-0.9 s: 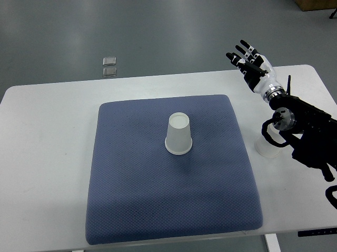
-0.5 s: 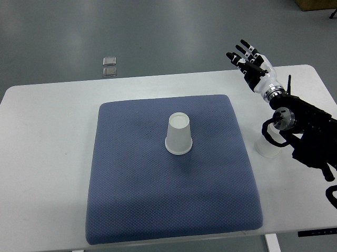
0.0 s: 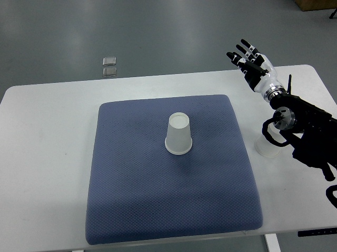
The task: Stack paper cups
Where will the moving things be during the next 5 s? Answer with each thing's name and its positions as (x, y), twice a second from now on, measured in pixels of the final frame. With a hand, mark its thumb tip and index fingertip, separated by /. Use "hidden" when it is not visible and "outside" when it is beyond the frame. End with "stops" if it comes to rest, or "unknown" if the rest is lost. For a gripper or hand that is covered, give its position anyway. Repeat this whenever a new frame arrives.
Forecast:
white and black robot hand: (227, 54)/(242, 40) (243, 32)/(251, 22) (258, 10)/(261, 4) (269, 40)/(262, 30) (279, 83)/(260, 67) (289, 126)/(258, 104) (283, 143)/(253, 120) (281, 147)/(251, 124) (277, 147)/(250, 128) (271, 144)/(257, 135) (270, 141)/(259, 135)

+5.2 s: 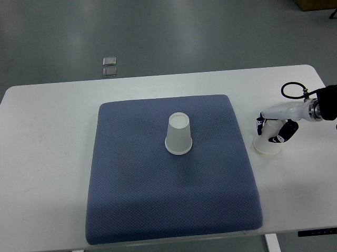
white paper cup: (270, 137) (269, 118) (245, 90) (209, 86) (180, 104) (180, 109) (180, 114) (179, 132) stops
white and black robot hand: (270, 140)/(260, 134) (267, 123)/(257, 117) (244, 94)/(233, 90) (210, 91)/(196, 88) (182, 110)/(167, 108) (183, 115)/(163, 111) (184, 120)/(159, 114) (188, 118)/(156, 105) (192, 93)/(160, 70) (201, 55)/(194, 23) (225, 38)/(236, 21)

